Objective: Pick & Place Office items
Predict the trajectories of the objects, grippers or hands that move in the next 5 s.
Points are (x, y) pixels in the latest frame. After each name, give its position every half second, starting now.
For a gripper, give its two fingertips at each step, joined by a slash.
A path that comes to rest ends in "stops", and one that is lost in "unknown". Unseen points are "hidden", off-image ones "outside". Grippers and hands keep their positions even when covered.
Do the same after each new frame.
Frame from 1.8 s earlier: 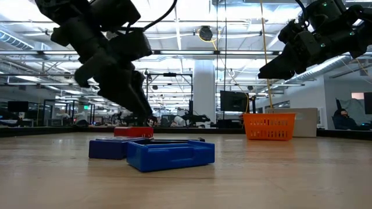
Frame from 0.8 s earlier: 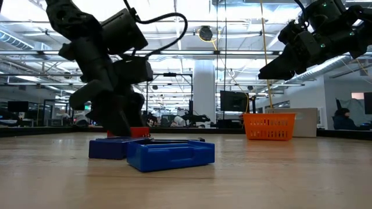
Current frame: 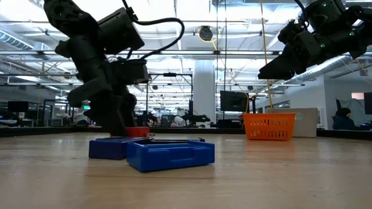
red stamp box: (130, 133) (130, 133) (154, 107) (190, 52) (199, 40) (199, 41) (199, 41) (199, 41) (199, 41) (207, 50) (229, 71)
robot's left gripper: (128, 142)/(118, 145) (127, 142)/(118, 145) (149, 118)/(147, 117) (195, 57)/(196, 51) (201, 46)/(203, 39) (201, 47)/(203, 40) (201, 48)/(203, 40) (201, 48)/(203, 40) (201, 48)/(203, 40) (200, 47)/(203, 38) (188, 49)/(189, 38)
robot's right gripper: (259, 78)/(257, 82) (259, 78)/(257, 83) (256, 75)/(255, 80) (245, 74)/(242, 79) (227, 51)/(221, 61) (205, 41)/(201, 53) (206, 38)/(202, 49) (203, 38)/(200, 49) (203, 40)/(200, 49) (203, 41)/(201, 49) (223, 55)/(222, 60)

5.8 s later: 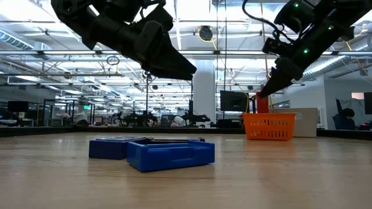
red stamp box: (263, 106) (271, 109) (272, 111) (269, 111) (271, 110) (271, 111) (272, 111) (270, 113) (270, 114) (273, 114) (274, 114)
robot's right gripper: (259, 102)/(261, 100) (275, 106)/(277, 104) (274, 114)/(275, 110) (265, 109)/(266, 108) (270, 108)/(273, 105) (274, 109)/(277, 104) (272, 110)/(274, 108) (266, 111)/(267, 110) (272, 117)/(272, 116) (277, 120)/(275, 120) (280, 122)/(277, 121)

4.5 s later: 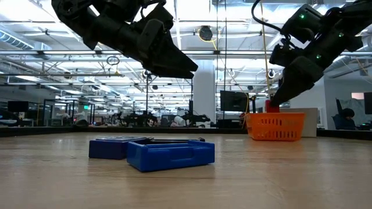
red stamp box: (273, 114) (274, 114) (281, 120) (286, 125) (285, 125) (285, 125) (283, 125) (280, 125) stops
orange plastic basket: (275, 127) (276, 127) (285, 127) (292, 127) (292, 127) (292, 127) (289, 127) (285, 127) stops
robot's left gripper: (193, 75)/(196, 67) (193, 75)/(196, 67) (193, 75)/(196, 67) (193, 75)/(196, 68) (193, 75)/(196, 68) (193, 75)/(196, 68) (192, 75)/(196, 68) (192, 75)/(197, 68) (193, 74)/(197, 66) (192, 75)/(200, 60) (169, 95)/(169, 79)
robot's right gripper: (277, 120)/(275, 120) (280, 122)/(277, 121) (289, 129)/(286, 127) (286, 127)/(283, 125) (278, 121)/(276, 119) (274, 86)/(269, 96) (301, 123)/(291, 127) (274, 125)/(272, 124) (240, 83)/(238, 83) (264, 6)/(257, 14) (276, 12)/(268, 21)

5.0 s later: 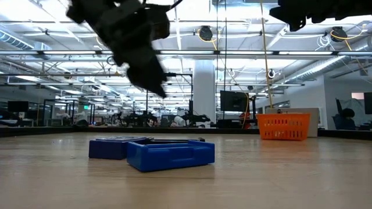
small dark blue box: (117, 148) (117, 148) (121, 147) (126, 143) (110, 139) (108, 139) (108, 139) (111, 139) (124, 139) (142, 132) (166, 99)
black plastic holder: (174, 147) (174, 147) (179, 148) (198, 148) stops
robot's left gripper: (169, 95)/(169, 79) (120, 109)/(119, 98) (134, 133)/(127, 134) (116, 128)/(117, 140) (103, 106)/(118, 105) (112, 126)/(86, 142) (120, 140)/(90, 153) (124, 146)/(95, 151) (122, 147)/(109, 149) (132, 144)/(126, 147) (183, 83)/(180, 75)
robot's right gripper: (276, 12)/(268, 21) (276, 12)/(268, 20) (275, 14)/(267, 22) (274, 15)/(266, 22) (274, 15)/(266, 23) (274, 17)/(266, 24) (273, 19)/(265, 27) (272, 20)/(264, 27) (272, 20)/(264, 27) (267, 31)/(260, 37) (248, 67)/(240, 64)

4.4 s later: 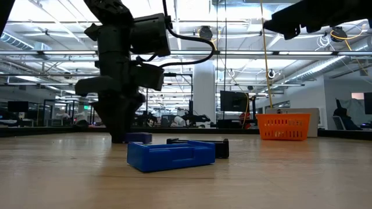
small dark blue box: (137, 138) (161, 105) (185, 72) (194, 59) (192, 60) (196, 55) (213, 45) (238, 51) (259, 74) (280, 96) (278, 103)
robot's left gripper: (130, 145)/(123, 148) (176, 100)/(173, 95) (184, 76)/(182, 67) (186, 73)/(185, 64) (187, 72)/(185, 62) (183, 73)/(180, 58) (169, 24)/(158, 6) (133, 48)/(126, 35) (109, 41)/(101, 28) stops
robot's right gripper: (270, 27)/(262, 34) (252, 55)/(244, 55) (223, 76)/(216, 65) (200, 78)/(195, 64) (196, 71)/(194, 64) (198, 65)/(197, 63) (217, 53)/(215, 52) (239, 49)/(239, 50) (259, 67)/(260, 68) (283, 97)/(285, 97) (284, 107)/(286, 107)

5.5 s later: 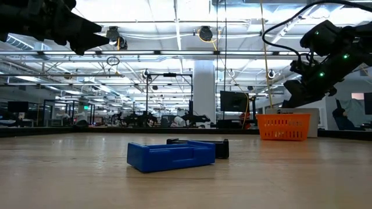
black plastic holder: (198, 148) (198, 148) (198, 148) (198, 148) (198, 148) (198, 148) (197, 148) (197, 149) (205, 137) (218, 117) (247, 78)
robot's right gripper: (287, 111)/(291, 110) (287, 111)/(291, 111) (278, 103)/(285, 104) (259, 73)/(257, 81) (276, 18)/(258, 33) (224, 76)/(208, 83) (208, 171)/(204, 161) (206, 172)/(207, 165) (208, 173)/(207, 166) (221, 133)/(220, 130) (247, 91)/(243, 96)

